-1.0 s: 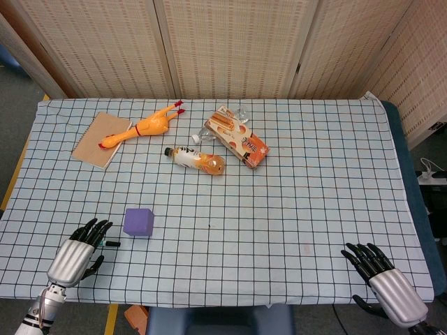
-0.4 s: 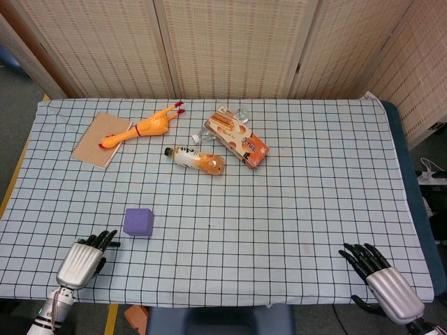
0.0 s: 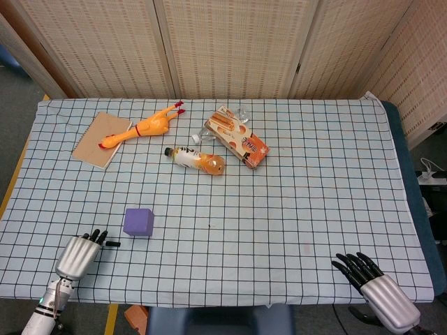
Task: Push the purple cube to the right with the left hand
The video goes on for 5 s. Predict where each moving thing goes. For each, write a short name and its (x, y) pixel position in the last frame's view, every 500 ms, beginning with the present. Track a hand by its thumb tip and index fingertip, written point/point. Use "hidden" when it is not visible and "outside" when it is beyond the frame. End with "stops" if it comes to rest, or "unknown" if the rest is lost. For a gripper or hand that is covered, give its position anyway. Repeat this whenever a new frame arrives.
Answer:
purple cube: (138, 222) (138, 222) (138, 222) (138, 222) (138, 222) (142, 223) (155, 227) (174, 234) (195, 240) (212, 244) (229, 243)
marker pen with black cap: (97, 243) (96, 243) (96, 242) (92, 233) (88, 221) (103, 219) (119, 221) (139, 226) (160, 232) (178, 238) (195, 239)
left robot hand: (98, 249)/(107, 232) (98, 248)/(104, 235) (97, 246)/(103, 234) (93, 236)/(98, 225) (89, 224)/(95, 213) (104, 223)/(111, 211) (122, 224)/(128, 214) (142, 231)/(149, 221) (163, 237)/(170, 229) (181, 244)/(188, 235) (199, 245)/(207, 236)
right robot hand: (349, 307)/(332, 262) (350, 311)/(332, 265) (349, 312)/(331, 267) (348, 313)/(330, 267) (344, 312)/(325, 268) (346, 309)/(328, 265) (349, 309)/(331, 263) (352, 310)/(336, 263) (355, 312)/(339, 265) (359, 314)/(343, 265) (364, 314)/(349, 265)

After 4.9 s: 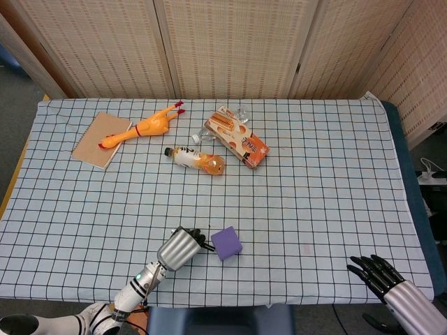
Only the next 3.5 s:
purple cube: (227, 244) (238, 239) (251, 234) (259, 232) stops
marker pen with black cap: (193, 240) (205, 236) (218, 233) (218, 232) (178, 232) (138, 233) (135, 231) (135, 230)
left robot hand: (197, 246)/(205, 237) (210, 242)/(217, 233) (223, 239)/(230, 230) (222, 237)/(229, 229) (181, 237)/(187, 228) (140, 239)/(147, 227) (130, 244)/(140, 226) (119, 251)/(131, 225)
right robot hand: (362, 315)/(347, 266) (368, 312)/(354, 262) (371, 309)/(359, 259) (370, 307)/(358, 257) (365, 305)/(353, 256) stops

